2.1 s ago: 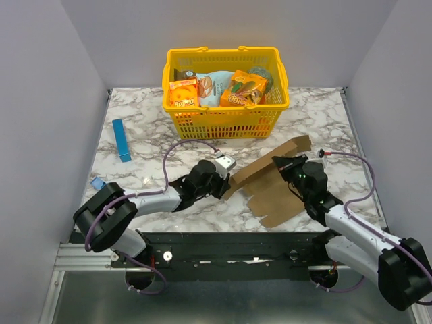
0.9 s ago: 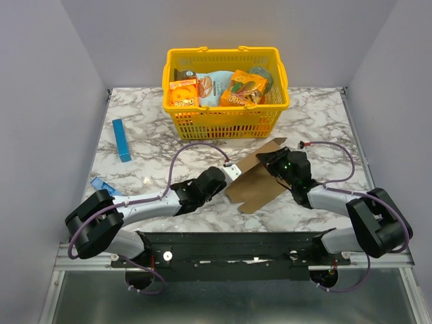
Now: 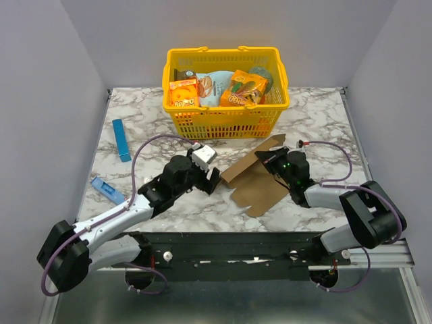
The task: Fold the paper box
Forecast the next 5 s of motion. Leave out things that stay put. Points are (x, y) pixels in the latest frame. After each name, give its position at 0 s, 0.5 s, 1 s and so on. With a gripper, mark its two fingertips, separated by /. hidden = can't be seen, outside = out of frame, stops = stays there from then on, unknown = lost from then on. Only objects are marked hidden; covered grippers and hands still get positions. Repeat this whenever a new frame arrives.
brown cardboard box blank: (258, 177) (257, 178) (257, 178) (258, 178) (259, 178) (259, 178) (261, 178) (263, 178) (264, 178) (266, 180) (266, 182)
robot's left gripper: (207, 166)/(221, 178) (215, 163)/(227, 177) (217, 162)/(228, 176) (221, 159)/(232, 172) (218, 160)/(233, 175) (196, 161)/(215, 169) (204, 176)/(221, 186) (216, 176)/(231, 186) (224, 172)/(239, 182) (230, 175)/(245, 187) (230, 176)/(246, 186)

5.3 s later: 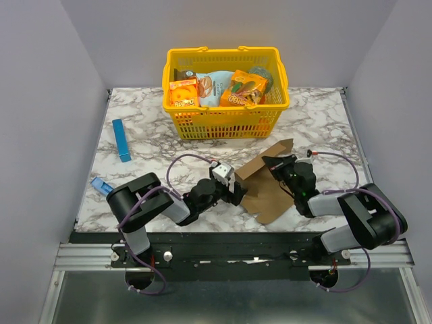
brown cardboard box blank: (267, 184) (267, 185) (268, 186) (268, 186) (269, 186) (269, 187) (268, 188) (265, 190) (251, 185) (247, 181) (245, 180)
robot's left gripper: (231, 178)/(246, 188) (230, 180)/(246, 191) (230, 181)/(246, 191) (229, 179)/(247, 189) (230, 172)/(250, 179) (231, 174)/(246, 179) (232, 175)/(238, 176) (232, 174)/(236, 175) (213, 173)/(228, 178) (207, 168)/(228, 174) (188, 164)/(208, 163)
robot's right gripper: (264, 158)/(264, 158) (267, 160)/(267, 160) (267, 161)/(267, 161) (268, 161)/(268, 161) (268, 162)/(268, 162) (269, 162)/(269, 162) (269, 164)/(269, 164) (270, 166)/(270, 166) (272, 164)/(279, 172) (274, 160)/(287, 166) (270, 150)/(285, 155)

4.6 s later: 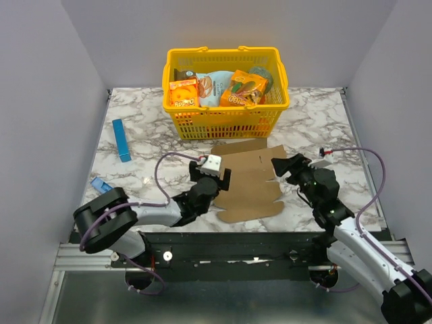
brown cardboard box blank: (247, 180) (245, 180) (246, 194) (244, 195) (244, 190) (242, 200) (247, 184) (250, 170) (250, 171) (250, 173) (254, 171)
robot's left gripper: (204, 165)/(226, 170) (189, 166)/(208, 165) (209, 166)/(209, 167) (217, 168)/(217, 168) (211, 162)/(211, 162) (215, 171)/(215, 171) (218, 154)/(218, 154) (226, 143)/(226, 143) (224, 146)/(224, 146) (224, 146)/(224, 146) (219, 148)/(229, 153)
robot's right gripper: (274, 158)/(288, 164) (269, 151)/(284, 155) (270, 150)/(284, 155) (267, 157)/(272, 170) (267, 151)/(270, 165) (263, 151)/(264, 167) (269, 145)/(269, 161) (263, 139)/(264, 157) (268, 133)/(266, 152) (272, 138)/(268, 155) (271, 142)/(270, 144)

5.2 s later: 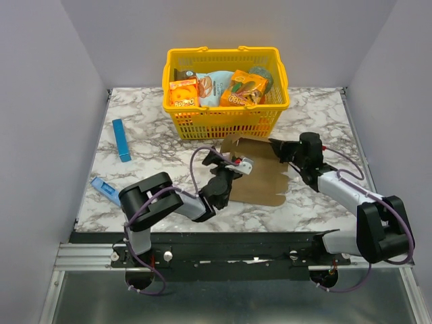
brown cardboard box blank: (257, 170) (264, 157) (269, 161) (272, 166) (274, 169) (275, 169) (276, 169) (278, 169) (282, 171) (286, 173) (292, 172)
robot's left gripper: (215, 146)/(233, 155) (218, 136)/(238, 151) (215, 154)/(232, 164) (204, 156)/(220, 161) (218, 148)/(232, 154) (210, 139)/(226, 140) (223, 149)/(238, 154) (232, 153)/(246, 161) (235, 155)/(248, 164) (241, 154)/(252, 160) (247, 158)/(259, 165)
robot's right gripper: (272, 140)/(272, 140) (274, 132)/(274, 132) (272, 138)/(272, 138) (277, 145)/(277, 145) (279, 146)/(279, 146) (279, 146)/(279, 146) (278, 146)/(278, 146) (279, 147)/(279, 147) (279, 148)/(279, 148) (282, 147)/(282, 147) (285, 146)/(285, 146)

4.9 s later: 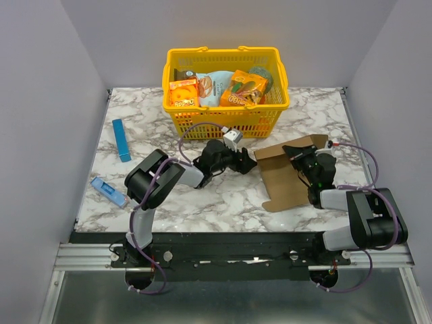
brown cardboard box blank: (290, 172) (298, 171) (302, 177) (301, 179) (296, 175) (284, 172) (278, 175) (288, 184) (282, 181) (275, 168) (274, 167)
robot's left gripper: (245, 156)/(257, 163) (255, 164)/(266, 171) (259, 169)/(272, 178) (259, 172)/(272, 182) (253, 164)/(265, 175) (239, 161)/(253, 173) (240, 169)/(254, 180) (243, 173)/(259, 184) (246, 148)/(262, 158) (245, 143)/(259, 154) (249, 153)/(263, 164)
robot's right gripper: (284, 147)/(284, 147) (287, 147)/(287, 147) (287, 151)/(287, 151) (289, 155)/(289, 155) (282, 149)/(282, 149) (267, 146)/(267, 146) (267, 150)/(267, 150) (271, 160)/(271, 160) (270, 155)/(270, 155) (266, 142)/(266, 143) (266, 141)/(266, 142)

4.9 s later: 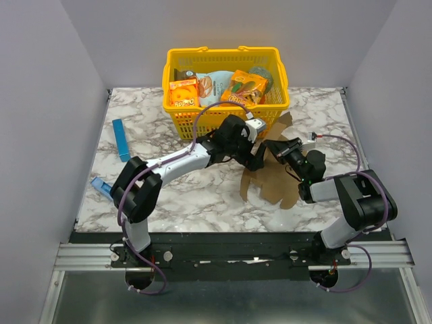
brown cardboard box blank: (274, 167) (274, 170) (275, 175) (275, 176) (272, 185) (248, 190) (240, 196) (242, 199) (238, 198) (232, 193) (234, 176)
robot's left gripper: (248, 153)/(262, 165) (250, 154)/(264, 165) (245, 156)/(258, 170) (239, 154)/(250, 165) (247, 166)/(247, 166) (229, 157)/(229, 157) (224, 162)/(224, 162) (227, 163)/(227, 163) (227, 162)/(227, 162) (222, 147)/(226, 169) (196, 119)/(210, 135)
robot's right gripper: (266, 141)/(266, 141) (265, 140)/(266, 143) (267, 140)/(270, 146) (279, 144)/(285, 149) (283, 143)/(292, 147) (276, 135)/(287, 129) (251, 156)/(257, 142) (249, 161)/(255, 148) (249, 159)/(251, 156) (251, 157)/(251, 157) (259, 154)/(259, 154)

